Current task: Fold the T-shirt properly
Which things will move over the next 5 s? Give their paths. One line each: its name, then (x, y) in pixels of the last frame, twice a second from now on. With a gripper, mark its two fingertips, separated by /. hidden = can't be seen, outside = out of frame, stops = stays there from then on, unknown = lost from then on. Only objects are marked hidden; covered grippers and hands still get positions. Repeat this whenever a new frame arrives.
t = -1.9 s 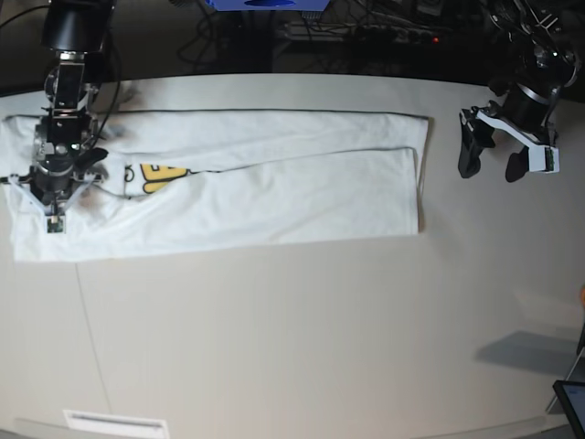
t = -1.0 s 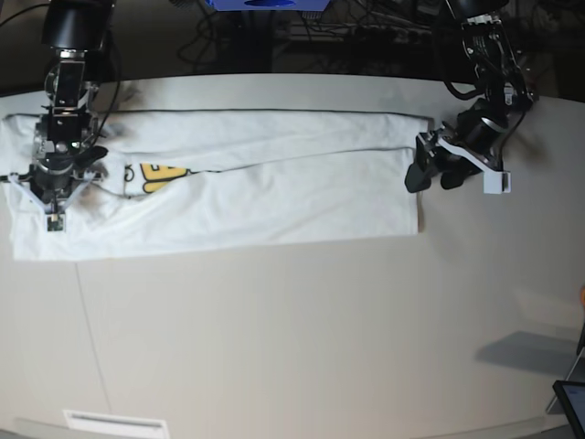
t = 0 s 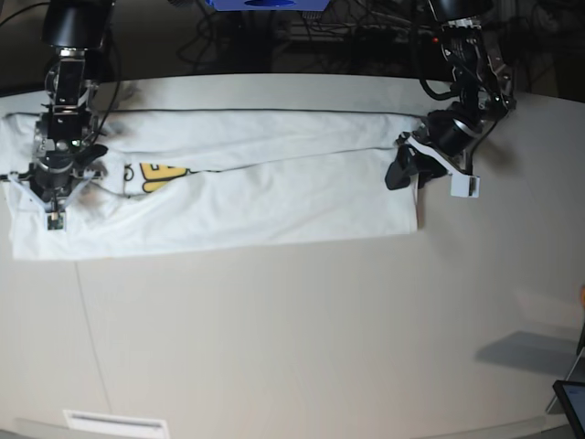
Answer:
white T-shirt: (209, 180) (209, 181) (205, 183) (185, 184) (165, 184) (150, 184) (142, 185) (141, 185) (137, 186) stops
robot's left gripper: (400, 178)/(387, 177) (395, 175)/(393, 175) (386, 192)/(384, 192) (307, 203)/(304, 202) (232, 195)/(230, 194) (197, 199)/(195, 198) (173, 200)/(170, 199) (170, 209)/(168, 208) (153, 212)/(150, 211) (162, 208)/(159, 206) (147, 204)/(134, 196)

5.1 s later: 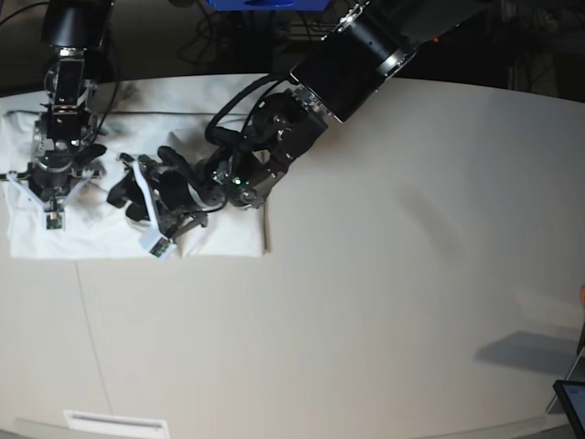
white T-shirt: (134, 186) (133, 186) (132, 186) (132, 187) (142, 191) (197, 208) (240, 215) stops
robot's left gripper: (130, 202)/(114, 190) (89, 223)/(77, 203) (141, 215)/(141, 215) (210, 210)/(195, 196) (226, 211)/(211, 196) (298, 226)/(282, 213) (346, 250)/(327, 238) (411, 230)/(391, 224) (447, 209)/(447, 209) (401, 220)/(401, 220) (370, 220)/(370, 220)
robot's right gripper: (45, 202)/(45, 202) (46, 201)/(45, 201) (44, 201)/(43, 201) (44, 203)/(43, 203) (39, 230)/(23, 229) (30, 216)/(14, 215) (55, 213)/(20, 218) (69, 224)/(44, 222) (65, 224)/(42, 219) (66, 216)/(43, 210) (67, 214)/(43, 209)

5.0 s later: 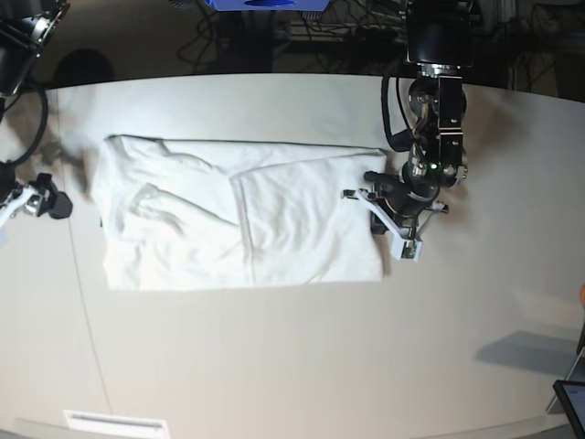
white T-shirt: (239, 215) (225, 215) (225, 215) (225, 215) (225, 215) (213, 215) (188, 215) (179, 214) stops
robot's left gripper: (370, 220)/(370, 220) (345, 225)/(345, 225) (381, 231)/(381, 231) (387, 230)/(387, 230) (359, 222)/(359, 222) (325, 223)/(325, 223) (290, 224)/(290, 224) (345, 245)/(345, 245) (356, 223)/(356, 223) (339, 221)/(339, 221) (304, 223)/(304, 223)
robot's right gripper: (67, 214)/(43, 209) (78, 212)/(54, 208) (83, 231)/(57, 224) (85, 229)/(60, 220) (84, 233)/(59, 224) (64, 238)/(39, 229) (61, 239)/(36, 229) (49, 234)/(24, 222) (55, 231)/(32, 219) (72, 230)/(50, 219) (79, 224)/(59, 213)

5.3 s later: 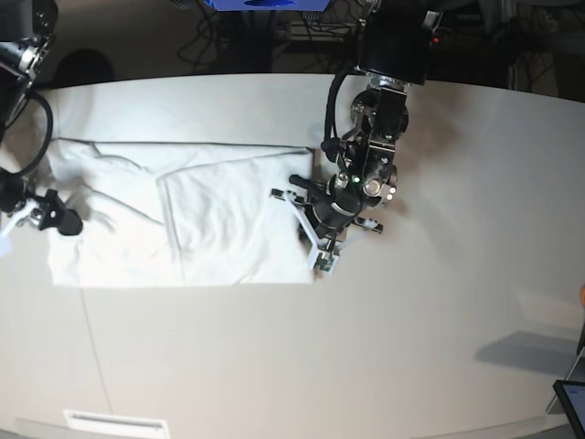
white T-shirt: (180, 215) (181, 215) (179, 213) (171, 208) (166, 206) (170, 208) (175, 211) (180, 213) (181, 217) (182, 219) (186, 222)
robot's left gripper: (302, 225)/(302, 225) (301, 226)/(301, 226) (299, 226)/(299, 226) (266, 217)/(265, 217) (282, 217)/(281, 217) (342, 219)/(341, 219) (390, 180)/(390, 180) (397, 159)/(397, 159) (397, 156)/(397, 156) (394, 162)/(393, 162) (354, 187)/(353, 187)
robot's right gripper: (81, 222)/(61, 212) (94, 220)/(77, 211) (84, 208)/(83, 206) (71, 200)/(69, 198) (71, 219)/(69, 217) (87, 230)/(85, 227) (73, 245)/(71, 243) (96, 244)/(93, 242) (98, 257)/(95, 255) (100, 261)/(97, 260) (116, 260)/(113, 258)

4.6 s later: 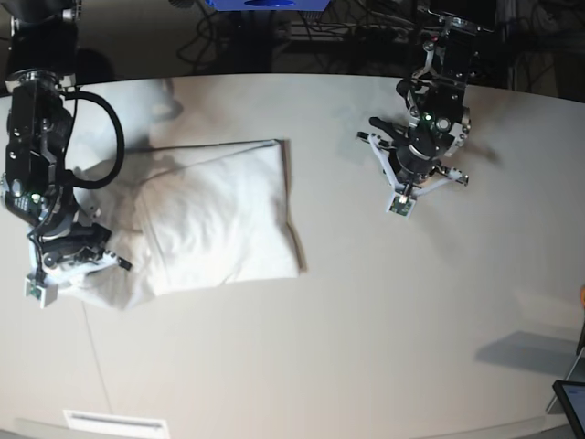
white T-shirt: (182, 219) (186, 223) (191, 226) (196, 228) (201, 228) (206, 228) (211, 227) (215, 226) (218, 225) (220, 219) (221, 216)
robot's left gripper: (390, 166)/(390, 166) (351, 193)/(351, 193) (310, 212)/(310, 212) (292, 224)/(292, 224) (276, 233)/(276, 233) (285, 234)/(285, 234) (325, 233)/(325, 233) (328, 230)/(328, 230) (362, 223)/(362, 222) (375, 221)/(374, 221) (460, 174)/(460, 174)
robot's right gripper: (98, 264)/(95, 263) (124, 258)/(120, 256) (122, 275)/(119, 273) (135, 282)/(132, 281) (152, 280)/(149, 279) (171, 282)/(167, 282) (172, 282)/(168, 282) (213, 263)/(209, 263) (225, 261)/(221, 261) (275, 241)/(238, 245) (181, 276)/(178, 276)

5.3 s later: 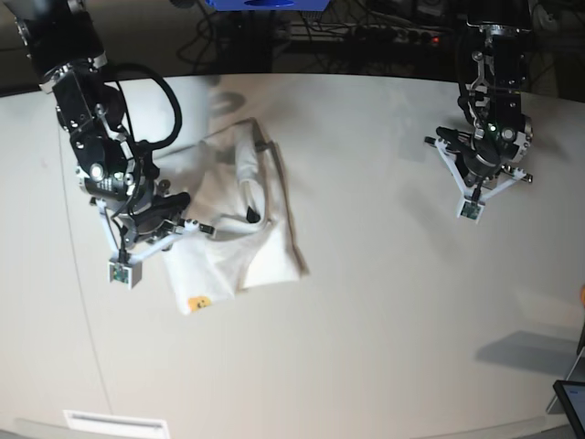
robot's left gripper: (462, 171)/(461, 171) (454, 171)/(454, 171) (454, 172)/(454, 172) (455, 172)/(454, 172) (455, 171)/(455, 171) (455, 172)/(455, 172) (455, 173)/(455, 173) (454, 176)/(454, 176) (435, 197)/(434, 197) (284, 220)/(283, 220) (254, 192)/(253, 192)
robot's right gripper: (169, 246)/(169, 246) (187, 228)/(187, 228) (180, 234)/(179, 234) (223, 234)/(223, 233) (257, 244)/(257, 244) (274, 246)/(273, 246) (242, 198)/(242, 198) (264, 143)/(264, 143) (268, 171)/(267, 171) (152, 216)/(152, 216) (134, 252)/(134, 251)

